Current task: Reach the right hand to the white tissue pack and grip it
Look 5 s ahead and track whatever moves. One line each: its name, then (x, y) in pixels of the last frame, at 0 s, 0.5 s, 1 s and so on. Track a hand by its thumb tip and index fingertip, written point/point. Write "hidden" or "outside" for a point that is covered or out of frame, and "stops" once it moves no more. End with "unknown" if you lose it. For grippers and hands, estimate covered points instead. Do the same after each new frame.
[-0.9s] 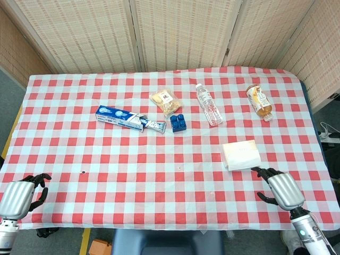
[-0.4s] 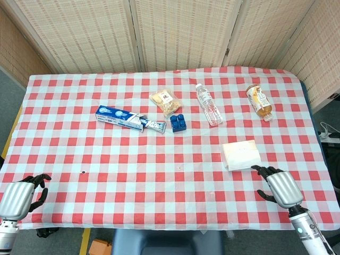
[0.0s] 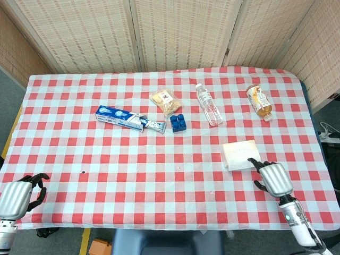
white tissue pack: (241, 156) (241, 156) (241, 156) (241, 156) (241, 158) (242, 161) (242, 165) stops
white tissue sheet: (243, 159) (243, 159) (244, 161) (245, 160) (246, 161) (247, 165) (247, 168) (247, 171) (248, 170) (252, 169) (267, 173)
right hand: (254, 181)/(248, 159) (245, 175)/(239, 155) (244, 171)/(241, 159) (246, 168)/(244, 160) (247, 168)/(245, 162) (247, 172)/(245, 166) (248, 175)/(246, 169) (250, 178)/(246, 170) (251, 176)/(247, 169) (257, 173)/(253, 164) (278, 177)/(275, 167)

